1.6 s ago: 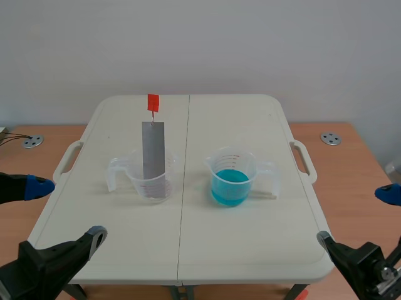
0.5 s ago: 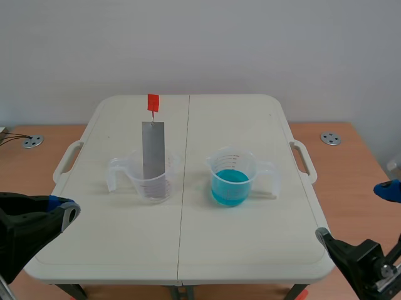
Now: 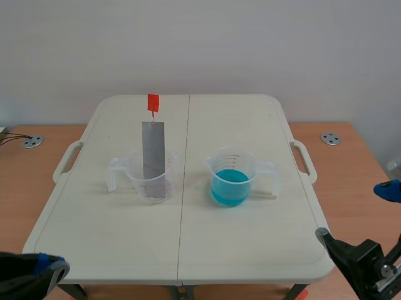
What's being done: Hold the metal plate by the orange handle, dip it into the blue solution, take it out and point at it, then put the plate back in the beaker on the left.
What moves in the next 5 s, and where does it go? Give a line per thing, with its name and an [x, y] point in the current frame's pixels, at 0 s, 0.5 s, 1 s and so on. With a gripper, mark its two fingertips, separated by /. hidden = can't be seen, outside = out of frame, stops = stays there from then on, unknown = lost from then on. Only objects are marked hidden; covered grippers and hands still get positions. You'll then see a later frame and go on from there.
robot's left gripper: [64, 261]/[64, 261] outside outside outside outside outside outside stops
robot's right gripper: [329, 230]/[385, 193] [328, 228]/[384, 191] [326, 214]/[382, 178] [309, 128]/[367, 104] [246, 116]/[289, 102] [201, 107]/[239, 99] [158, 102]/[197, 91] [133, 105]/[171, 91] [141, 109]/[160, 101] [150, 105]/[151, 104] [145, 105]/[146, 104]

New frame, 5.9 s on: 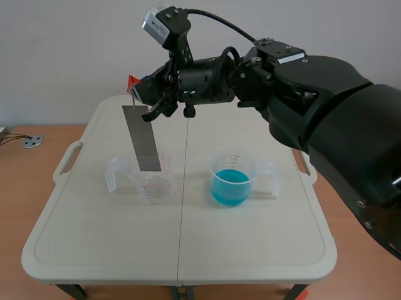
metal plate with orange handle: [142, 131] [147, 99] [168, 71] [217, 64] [242, 78] [249, 87] [249, 87] [249, 87] [249, 87] [249, 86] [248, 91]
robot's left gripper: outside outside outside outside [42, 211]/[42, 211] [137, 171]/[137, 171] [202, 154]/[202, 154] [219, 137]/[219, 137] [218, 137]/[218, 137] [187, 128]/[187, 128] [40, 162]/[40, 162]
robot's right gripper: [137, 89]/[138, 88] [136, 66]/[137, 65] [161, 8]/[162, 7] outside [267, 17]/[268, 17] [268, 29]/[269, 28] stops

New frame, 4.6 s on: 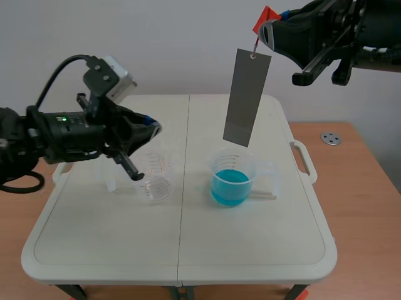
metal plate with orange handle: [249, 86] [248, 92] [246, 116] [244, 139] [242, 155] [241, 158] [241, 158] [241, 158] [241, 158] [237, 148] [237, 129]
robot's left gripper: [162, 128]/[162, 128] [14, 182]/[14, 182] outside outside outside stops
robot's right gripper: [268, 29]/[269, 29] [269, 36]/[270, 35] [259, 64]/[260, 64] [260, 88]/[261, 88] [256, 121]/[256, 121] [261, 130]/[261, 129] [261, 128]/[262, 128] [261, 128]/[262, 128] [261, 128]/[262, 128] [260, 125]/[260, 125] [257, 93]/[258, 93]

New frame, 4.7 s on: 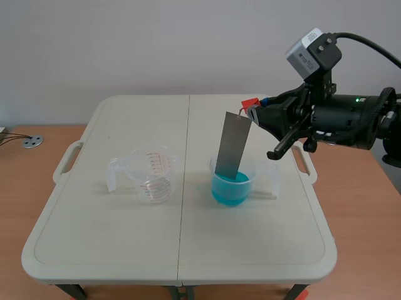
metal plate with orange handle: [234, 141] [239, 121] [242, 97] [242, 91] [241, 84] [241, 86] [242, 86] [242, 85] [242, 85] [242, 84] [235, 78]
robot's left gripper: outside outside outside [10, 205]/[10, 205] [122, 142]/[122, 142] [175, 136]/[175, 136] [187, 135]/[187, 135] [188, 136]/[188, 136] [146, 130]/[146, 130] outside outside
robot's right gripper: [254, 111]/[254, 111] [260, 86]/[260, 85] [267, 56]/[268, 56] [272, 35]/[273, 35] [272, 36]/[272, 35] [271, 37]/[272, 37] [271, 37]/[272, 37] [271, 37]/[272, 37] [270, 36]/[271, 35] [270, 36]/[271, 36] [269, 30]/[270, 29]

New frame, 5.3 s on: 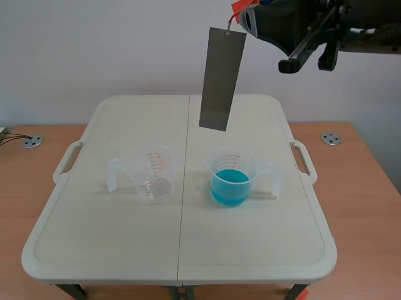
metal plate with orange handle: [224, 69] [191, 50] [150, 66] [131, 79] [129, 91] [134, 111] [148, 133] [153, 154] [155, 156] [157, 155] [158, 155]
robot's right gripper: [250, 16]/[250, 16] outside [161, 10]/[161, 10] [140, 31]/[140, 31] [141, 34]/[141, 34] [147, 70]/[148, 70] [160, 97]/[160, 97] [162, 120]/[162, 119] [161, 128]/[164, 126] [149, 134]/[179, 115] [173, 109]/[208, 92]

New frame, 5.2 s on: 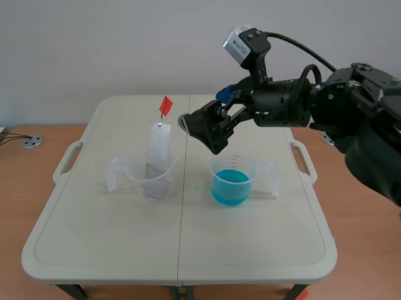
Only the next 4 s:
robot's left gripper: outside outside/[46, 218] [37, 131]/[89, 172] [86, 118]/[131, 162] [92, 121]/[137, 165] stops
robot's right gripper: [186, 118]/[221, 98] [224, 133]/[261, 103] [260, 163]/[300, 126] [291, 170]/[333, 134] stops

